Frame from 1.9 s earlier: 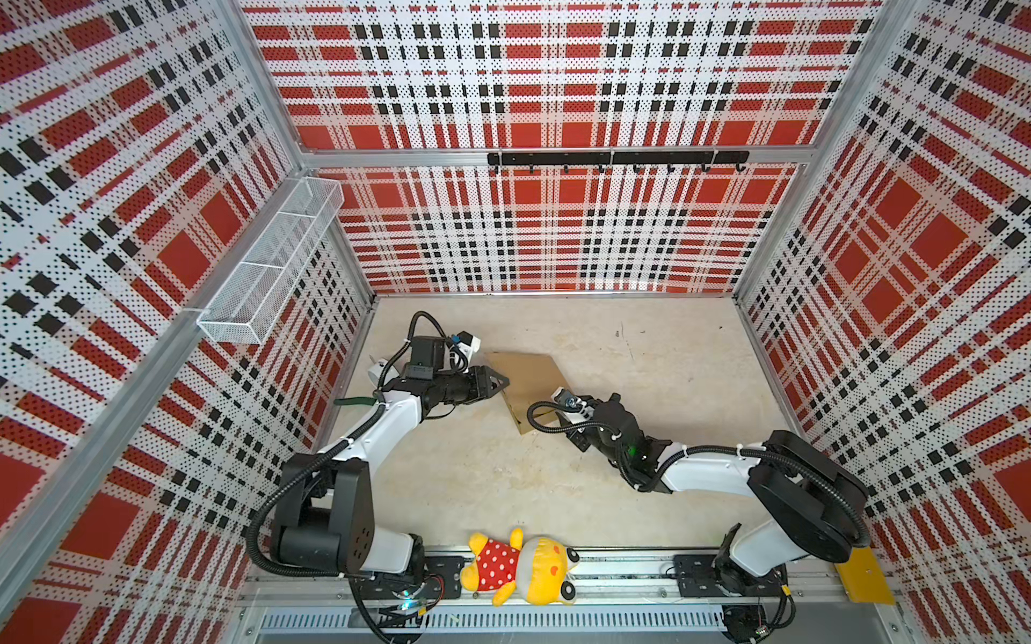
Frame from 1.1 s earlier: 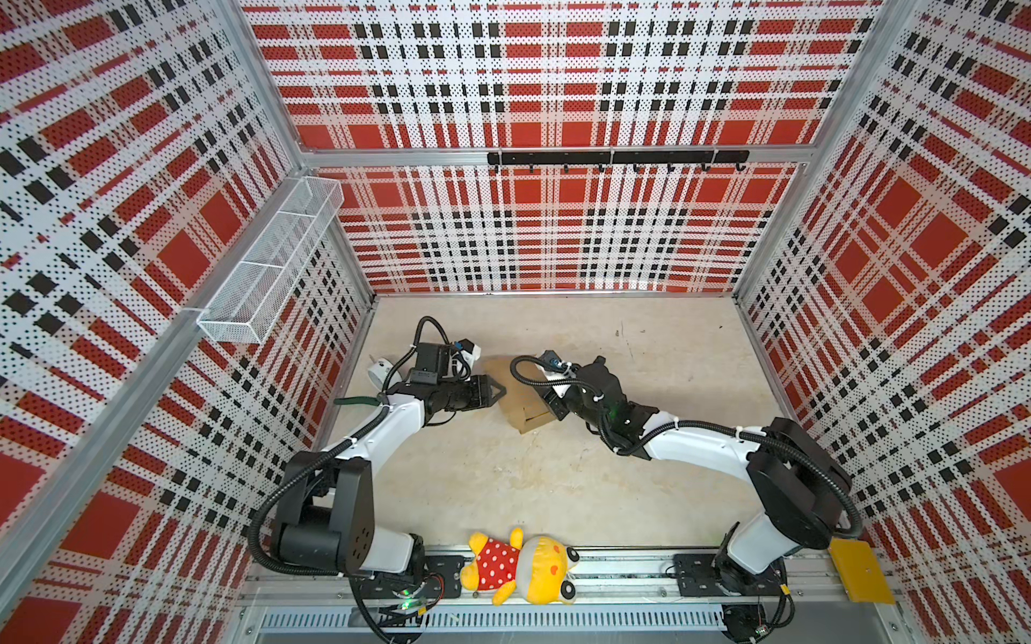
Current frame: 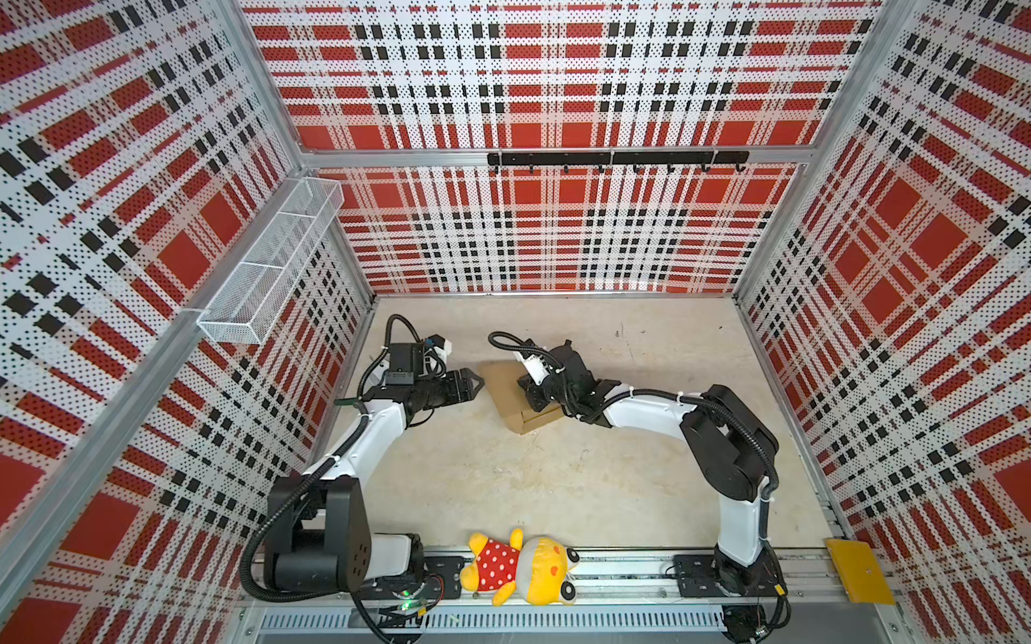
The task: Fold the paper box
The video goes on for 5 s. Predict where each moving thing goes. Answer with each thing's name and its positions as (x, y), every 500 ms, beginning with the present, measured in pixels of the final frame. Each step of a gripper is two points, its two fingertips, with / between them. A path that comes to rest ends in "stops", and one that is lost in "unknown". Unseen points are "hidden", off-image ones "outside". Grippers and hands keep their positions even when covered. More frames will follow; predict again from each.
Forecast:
brown cardboard box: (524, 393) (520, 399) (521, 399) (522, 399) (522, 399) (525, 398) (527, 398) (532, 402) (543, 415) stops
robot's left gripper: (461, 388)/(483, 382) (447, 384)/(473, 379) (444, 383)/(470, 377) (443, 380)/(469, 375) (449, 364)/(475, 363) (488, 347)/(513, 352) (505, 362)/(527, 366) (514, 378)/(534, 380) (519, 395)/(539, 399) (508, 379)/(526, 380) (521, 389)/(537, 391)
robot's right gripper: (518, 383)/(520, 381) (519, 390)/(521, 389) (520, 393)/(521, 392) (520, 395)/(522, 393) (521, 397)/(524, 394) (547, 404)/(553, 397) (578, 414)/(601, 395) (582, 419)/(611, 394) (582, 423)/(608, 395) (577, 415)/(598, 382) (592, 432)/(604, 395)

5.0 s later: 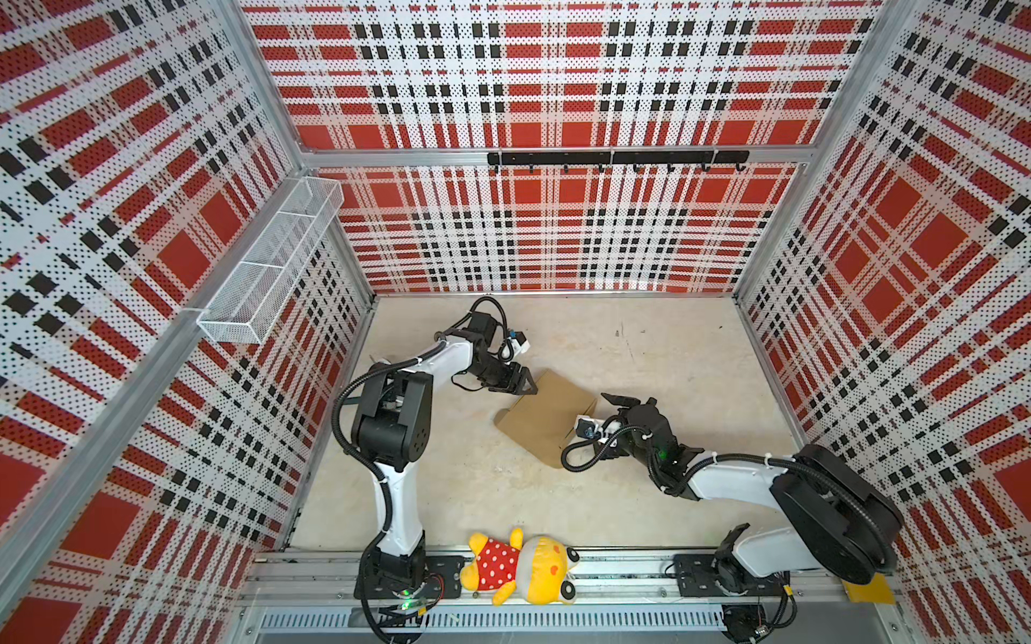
brown cardboard box: (544, 415) (543, 414) (540, 413) (540, 411) (538, 407) (538, 407) (536, 407) (535, 403) (529, 392) stops
robot's left gripper: (521, 389)/(537, 391) (522, 390)/(532, 392) (522, 388)/(527, 388) (522, 385)/(524, 385) (520, 383)/(522, 383) (522, 384)/(524, 384) (519, 382)/(527, 382) (482, 350)/(496, 352) (463, 336)/(477, 339) (463, 336)/(478, 339) (472, 342)/(487, 346)
robot's right gripper: (592, 432)/(604, 395) (588, 432)/(595, 397) (580, 436)/(585, 402) (577, 432)/(576, 399) (573, 428)/(569, 396) (566, 422)/(563, 393) (564, 421)/(562, 398) (556, 421)/(559, 399) (537, 414)/(548, 392) (541, 419)/(555, 400) (545, 422)/(564, 398)

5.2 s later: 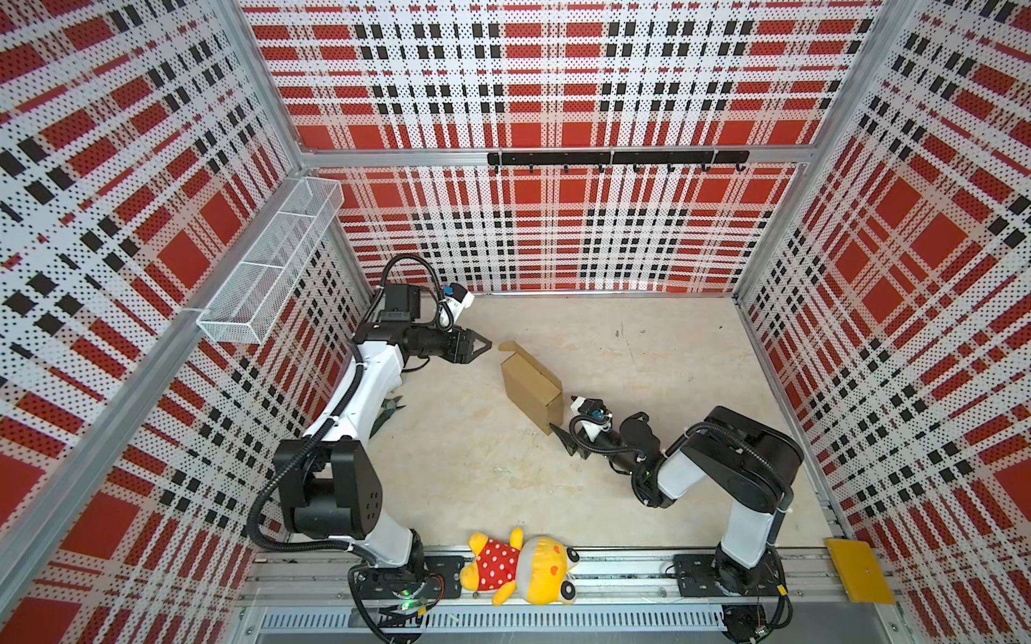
robot's left gripper: (476, 339)/(491, 346) (490, 336)/(502, 348) (503, 337)/(512, 352) (506, 345)/(513, 355) (510, 349)/(516, 355) (512, 353)/(517, 356) stops
robot's right gripper: (551, 423)/(571, 399) (573, 417)/(590, 397) (580, 407)/(596, 387) (571, 403)/(583, 383) (568, 402)/(578, 384) (566, 399)/(577, 382) (567, 398)/(577, 382) (567, 397)/(576, 382) (563, 397)/(573, 382) (557, 404)/(568, 385) (554, 407)/(565, 385)

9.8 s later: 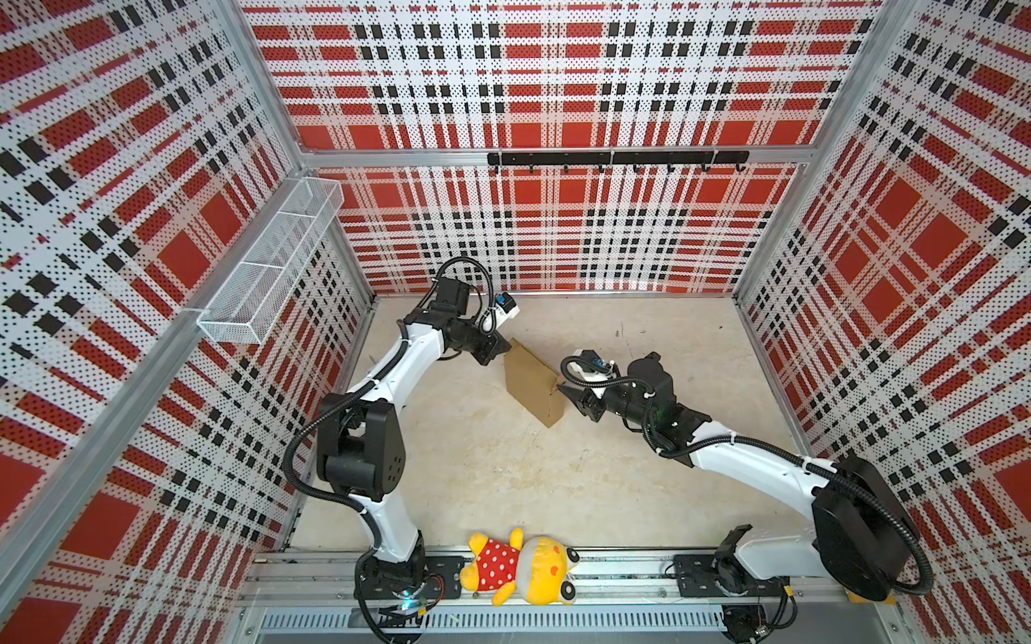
robot's right gripper: (558, 386)/(571, 368) (550, 370)/(560, 358) (550, 373)/(555, 367) (549, 375)/(553, 371) stops

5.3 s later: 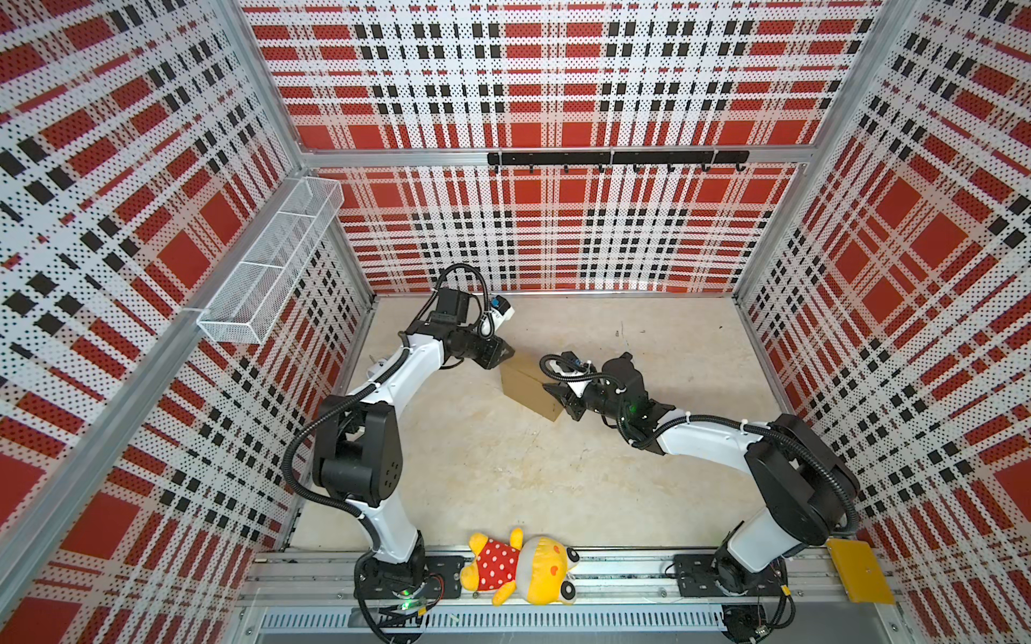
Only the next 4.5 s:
robot's left gripper: (505, 349)/(512, 354) (505, 349)/(513, 355) (505, 349)/(513, 355) (506, 349)/(513, 355) (506, 349)/(513, 355) (507, 349)/(514, 355) (509, 350)/(515, 356) (510, 351)/(517, 357) (504, 346)/(515, 352) (474, 363)/(495, 371)
robot's right gripper: (544, 387)/(551, 377) (543, 390)/(550, 378) (536, 391)/(542, 379) (528, 362)/(529, 361) (523, 366)/(523, 366) (525, 368)/(525, 368) (534, 372)/(534, 372) (546, 384)/(550, 377) (536, 375)/(551, 353) (512, 382)/(533, 354)

